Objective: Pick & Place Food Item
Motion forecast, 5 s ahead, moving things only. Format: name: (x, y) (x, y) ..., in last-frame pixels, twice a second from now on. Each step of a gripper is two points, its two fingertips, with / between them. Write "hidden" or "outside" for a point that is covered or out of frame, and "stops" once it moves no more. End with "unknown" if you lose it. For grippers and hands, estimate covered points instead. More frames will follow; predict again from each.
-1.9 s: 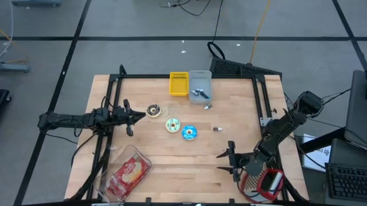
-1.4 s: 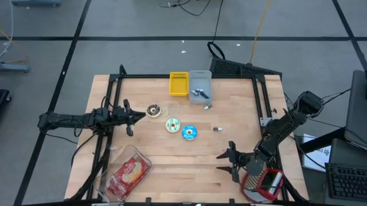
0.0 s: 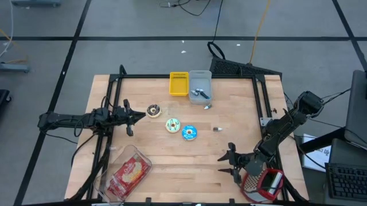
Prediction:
small black and white bottle: (217, 129) (217, 129) (217, 129) (217, 129) (217, 129) (217, 129) (216, 129) (206, 122) (203, 111) (201, 100) (200, 95)
red box grater: (262, 185) (262, 185) (255, 181) (251, 176) (248, 171) stops
robot's right gripper: (218, 170)/(217, 161) (214, 161)/(214, 152) (211, 134)/(213, 127) (216, 133)/(218, 126) (218, 132)/(218, 125) (218, 133)/(218, 128) (217, 132)/(217, 129) (206, 126)/(206, 124) (201, 103)/(202, 101) (203, 91)/(204, 90) (202, 93)/(204, 91)

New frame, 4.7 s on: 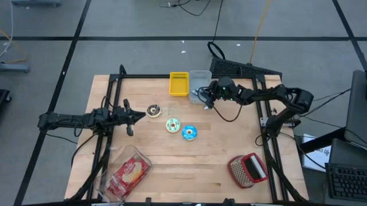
robot's right gripper: (203, 92)/(204, 90) (201, 94)/(204, 90) (202, 108)/(203, 101) (208, 111)/(208, 105) (209, 113)/(210, 107) (208, 115)/(208, 112) (207, 116)/(207, 113) (206, 117)/(206, 110) (206, 112)/(206, 106) (205, 115)/(205, 109) (206, 115)/(206, 113)

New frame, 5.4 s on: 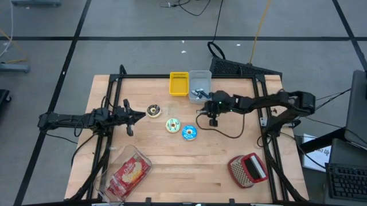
small gray and white bottle: (200, 110) (200, 97) stops
robot's left gripper: (146, 113)/(146, 115) (146, 113)/(146, 115) (145, 113)/(146, 114) (143, 109)/(143, 110) (144, 105)/(145, 106) (148, 106)/(152, 111) (150, 106)/(156, 109) (149, 110)/(153, 112) (145, 111)/(149, 114) (151, 108)/(155, 111) (153, 110)/(154, 111)
robot's right gripper: (200, 113)/(200, 111) (204, 89)/(205, 87) (203, 92)/(204, 89) (200, 98)/(201, 92) (209, 122)/(208, 114) (212, 135)/(210, 128) (213, 139)/(211, 132) stops

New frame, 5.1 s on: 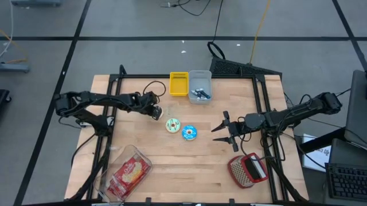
chocolate sprinkled donut: (156, 112) (166, 95) (176, 77) (177, 82) (179, 86) stops
mint green donut: (173, 125) (173, 125) (173, 125) (173, 125) (173, 125) (173, 125) (173, 125) (173, 125) (173, 125) (173, 122) (174, 105)
robot's left gripper: (153, 110)/(154, 110) (167, 97)/(167, 97) (172, 76)/(173, 76) (175, 81)/(176, 81) (174, 81)/(178, 82) (172, 80)/(176, 83) (170, 107)/(173, 112) (168, 118)/(173, 124) (168, 119)/(172, 126) (170, 120)/(172, 123) (173, 105)/(173, 106)

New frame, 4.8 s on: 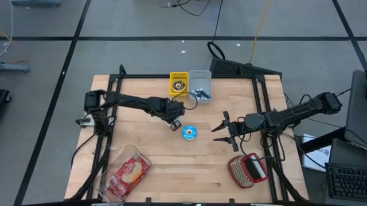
mint green donut: (173, 118) (175, 86) (177, 79) (179, 82) stops
blue frosted donut: (189, 133) (189, 133) (189, 133) (189, 133) (189, 133) (189, 133) (189, 133) (189, 133) (189, 133) (190, 133) (188, 118)
robot's left gripper: (171, 116)/(172, 117) (173, 85)/(174, 85) (174, 76)/(174, 76) (176, 81)/(177, 82) (176, 82)/(179, 83) (174, 80)/(180, 83) (184, 94)/(188, 99) (189, 120)/(191, 128) (187, 123)/(189, 131) (187, 126)/(188, 131) (186, 114)/(187, 115)

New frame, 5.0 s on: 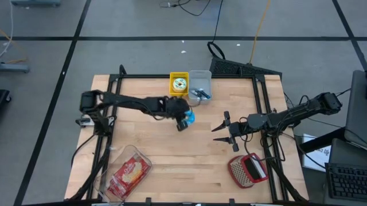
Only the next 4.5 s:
blue frosted donut: (188, 118) (179, 77) (179, 74) (180, 78) stops
robot's left gripper: (186, 114)/(187, 115) (176, 75)/(177, 75) (177, 74)/(178, 74) (177, 79)/(178, 79) (173, 76)/(178, 78) (167, 74)/(174, 78) (151, 99)/(154, 110) (144, 115)/(145, 126) (143, 120)/(142, 131) (143, 119)/(143, 130)
robot's right gripper: (213, 139)/(211, 132) (213, 139)/(211, 132) (213, 139)/(211, 132) (213, 140)/(211, 132) (213, 140)/(211, 132) (213, 140)/(211, 132) (217, 137)/(215, 130) (231, 131)/(230, 124) (233, 132)/(231, 126) (231, 134)/(229, 127)

